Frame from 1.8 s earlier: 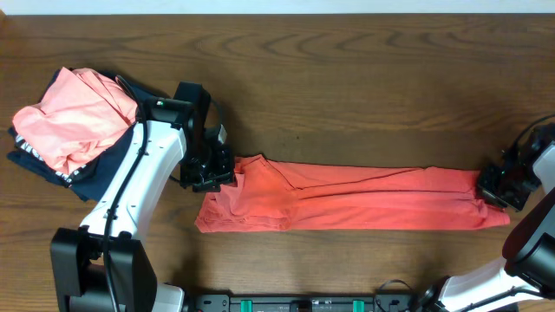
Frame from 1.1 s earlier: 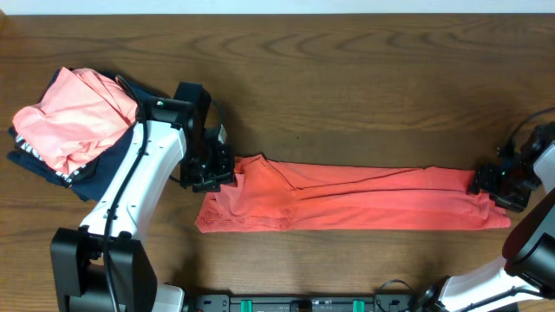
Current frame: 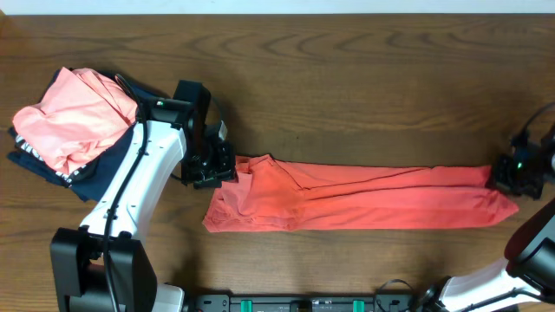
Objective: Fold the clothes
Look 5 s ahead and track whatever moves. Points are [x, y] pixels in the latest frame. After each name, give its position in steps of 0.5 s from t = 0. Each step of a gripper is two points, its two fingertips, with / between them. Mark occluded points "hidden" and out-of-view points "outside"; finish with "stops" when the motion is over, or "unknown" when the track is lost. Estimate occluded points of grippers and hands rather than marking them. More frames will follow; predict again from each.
red t-shirt: [354, 196] [338, 196] [323, 195] [314, 195] [314, 195] [314, 195] [314, 195] [314, 195] [310, 198] [304, 202] [304, 202]
robot's left gripper: [222, 184]/[237, 180] [222, 184]/[237, 180] [222, 184]/[237, 180] [205, 179]/[235, 174] stops
robot's right gripper: [490, 184]/[491, 184] [431, 173]/[431, 173] [347, 168]/[373, 168] [358, 171]/[397, 169] [374, 172]/[412, 173] [329, 182]/[360, 180] [333, 192]/[356, 192] [349, 200]/[356, 200] [346, 207]/[346, 206] [334, 221]/[342, 219] [327, 217]/[350, 211]

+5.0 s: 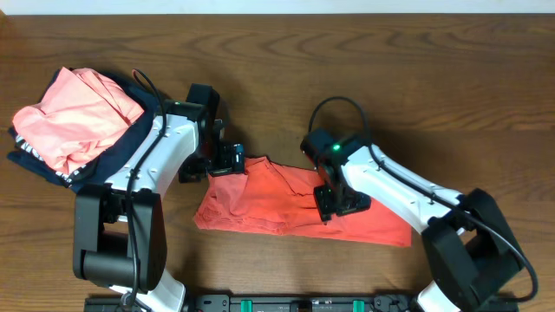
red t-shirt: [304, 202] [304, 202] [307, 202] [297, 196] [302, 198] [320, 207] [318, 207] [320, 207] [278, 165] [159, 100] [85, 101]
robot's left gripper: [202, 178]/[240, 173] [203, 189]/[242, 183] [227, 193]/[229, 193] [193, 157]/[195, 157] [297, 182]/[298, 182] [325, 189]/[360, 206] [257, 153]/[297, 156] [272, 181]/[305, 185] [273, 165]/[274, 166] [107, 69]/[109, 68] [3, 136]/[36, 104]
robot's right gripper: [327, 217]/[350, 211] [356, 187]/[383, 186] [379, 183]/[407, 184] [430, 175]/[462, 182] [435, 176]/[467, 183] [429, 176]/[462, 184] [406, 175]/[440, 181] stops

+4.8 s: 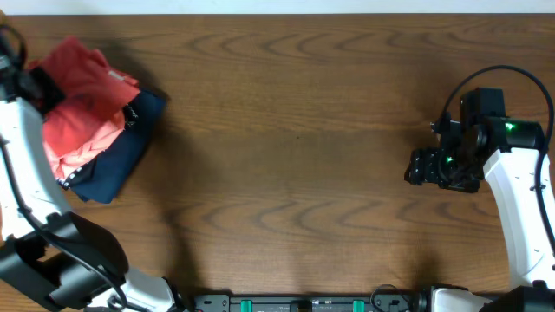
red t-shirt: [84, 97] [87, 106] [78, 109] stops
robot's left gripper: [31, 105]/[36, 102] [30, 121]/[61, 88] [148, 145]/[189, 131] [166, 168]/[212, 166] [133, 214]/[189, 225] [130, 221]/[186, 233] [130, 221]/[187, 233] [131, 221]/[187, 233] [131, 221]/[187, 233] [130, 221]/[186, 233] [138, 211]/[186, 206]
robot's right gripper: [406, 177]/[440, 182] [396, 157]/[438, 163] [387, 158]/[426, 167] [405, 165]/[452, 168] [431, 219]/[489, 218] [427, 232]/[482, 234] [415, 181]/[465, 179] [403, 173]/[452, 168] [401, 176]/[449, 171] stops

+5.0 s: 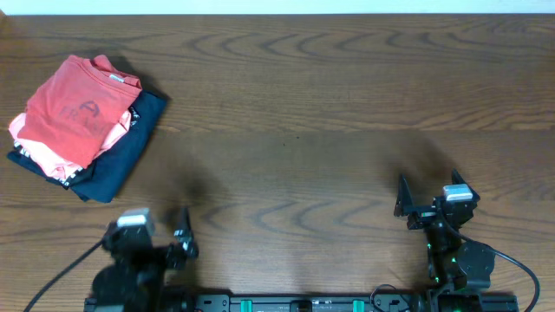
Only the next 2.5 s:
robot's left gripper: [138, 211]/[186, 206] [146, 180]/[191, 176] stops

